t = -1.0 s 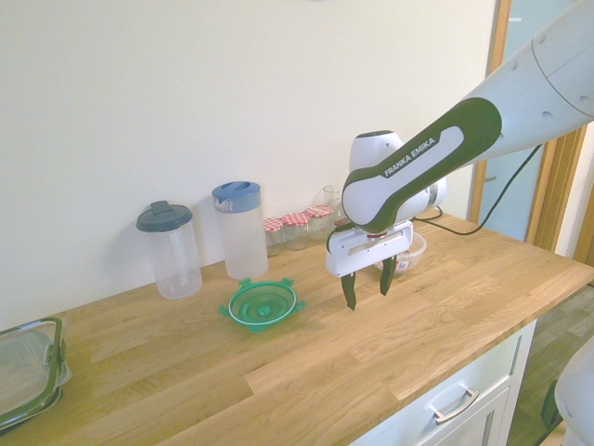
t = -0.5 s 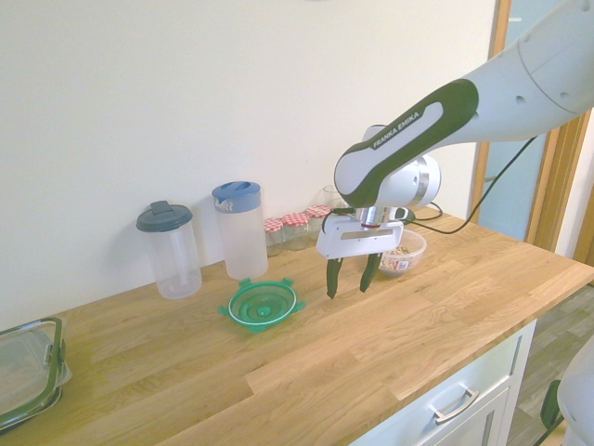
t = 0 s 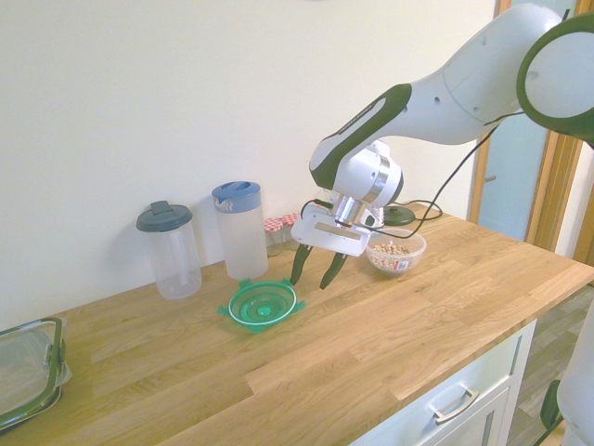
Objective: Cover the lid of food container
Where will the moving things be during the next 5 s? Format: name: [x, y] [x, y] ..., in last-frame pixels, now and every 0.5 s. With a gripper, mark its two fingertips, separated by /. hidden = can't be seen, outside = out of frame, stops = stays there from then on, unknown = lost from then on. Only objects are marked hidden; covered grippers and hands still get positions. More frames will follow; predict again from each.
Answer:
round green container lid: [263, 305] [263, 305] [262, 305] [262, 305] [260, 305] [266, 290] [274, 274] [302, 249] [356, 214] [388, 197] [412, 190]
robot gripper: [292, 285]/[322, 289] [270, 289]/[298, 299] [263, 291]/[291, 303] [261, 293]/[289, 305] [267, 300]/[285, 306] [277, 285]/[290, 288] [288, 266]/[296, 267] [315, 238]/[321, 237] [363, 199]/[368, 195] [388, 180]/[392, 175] [402, 175]/[406, 169]

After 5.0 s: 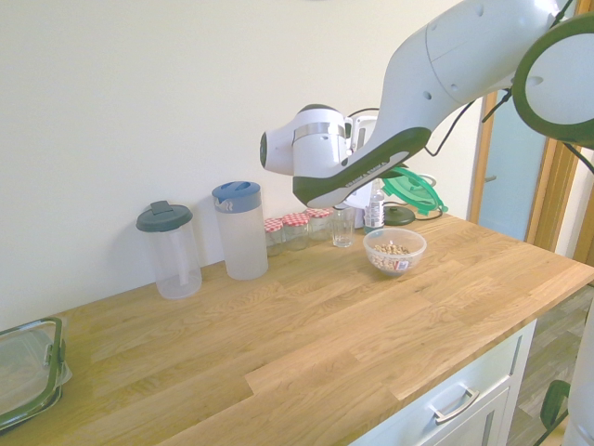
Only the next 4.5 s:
round green container lid: [412, 190] [412, 192] [403, 207] [401, 217] [399, 222] [397, 227] [394, 231] [390, 236] [387, 241] [386, 242]
robot gripper: [402, 175]/[406, 169] [404, 185]/[407, 180] [395, 202]/[398, 196] [390, 215]/[393, 209] [388, 220]/[391, 215] [386, 225]/[388, 220] [381, 232]/[386, 220] [373, 240]/[381, 213] [368, 248]/[375, 213] [365, 252]/[372, 216]

